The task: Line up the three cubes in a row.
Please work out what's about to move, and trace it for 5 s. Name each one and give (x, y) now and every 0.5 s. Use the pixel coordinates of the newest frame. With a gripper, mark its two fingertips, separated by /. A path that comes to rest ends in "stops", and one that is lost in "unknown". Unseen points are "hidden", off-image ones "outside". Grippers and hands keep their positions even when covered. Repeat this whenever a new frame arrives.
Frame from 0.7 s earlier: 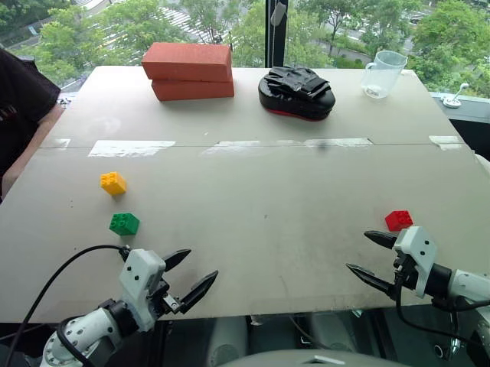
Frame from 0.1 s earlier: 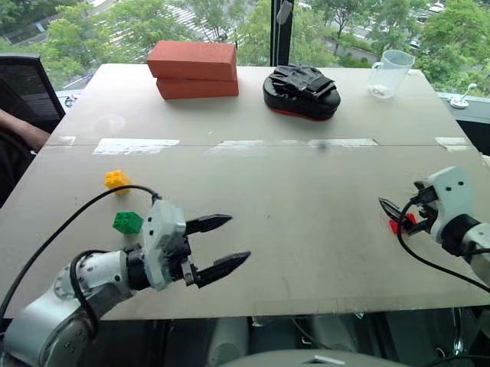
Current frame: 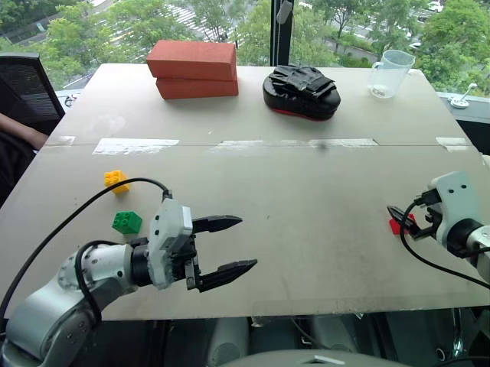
red cube: (403, 224) (363, 210) (323, 196) (302, 193) (297, 194) (297, 195) (297, 195) (300, 195) (301, 195) (301, 195) (296, 194)
green cube: (127, 222) (123, 225) (119, 227) (118, 227) (119, 227) (122, 225) (128, 217) (176, 200) (239, 193) (249, 194) (247, 194)
yellow cube: (116, 181) (113, 183) (109, 186) (108, 186) (108, 186) (111, 184) (113, 183) (116, 180) (115, 180) (117, 179) hidden
left gripper: (243, 220)/(258, 261) (235, 221)/(251, 262) (226, 223)/(244, 264) (207, 220)/(230, 256) (179, 213)/(210, 237) (116, 212)/(156, 217) (110, 208)/(143, 208) (171, 190)/(187, 198) (243, 181)/(248, 198) (249, 176)/(252, 195) (232, 157)/(238, 183)
right gripper: (417, 196)/(387, 206) (369, 191)/(350, 204) (320, 185)/(313, 201) (293, 180)/(293, 202) (284, 172)/(287, 202) (280, 174)/(283, 217) (291, 190)/(290, 238) (315, 194)/(305, 238) (345, 205)/(327, 244) (351, 213)/(332, 251) (346, 209)/(328, 249)

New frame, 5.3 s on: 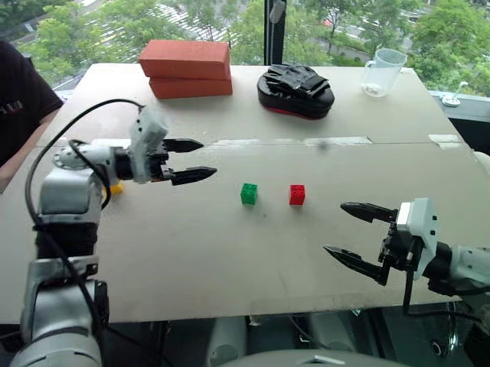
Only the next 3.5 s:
yellow cube: (110, 183) (115, 180) (131, 181) (167, 185) (203, 190) (213, 189) stops
left gripper: (204, 145)/(217, 170) (132, 165)/(159, 170) (123, 176)/(148, 176) (163, 179)/(180, 188) (203, 182)/(212, 199) (214, 181)/(221, 200) (222, 174)/(222, 202) (174, 200)/(193, 224)
right gripper: (340, 206)/(323, 246) (322, 200)/(311, 242) (320, 199)/(310, 242) (329, 202)/(317, 245) (338, 206)/(324, 249) (345, 206)/(330, 249) (346, 209)/(330, 253) (370, 217)/(351, 255)

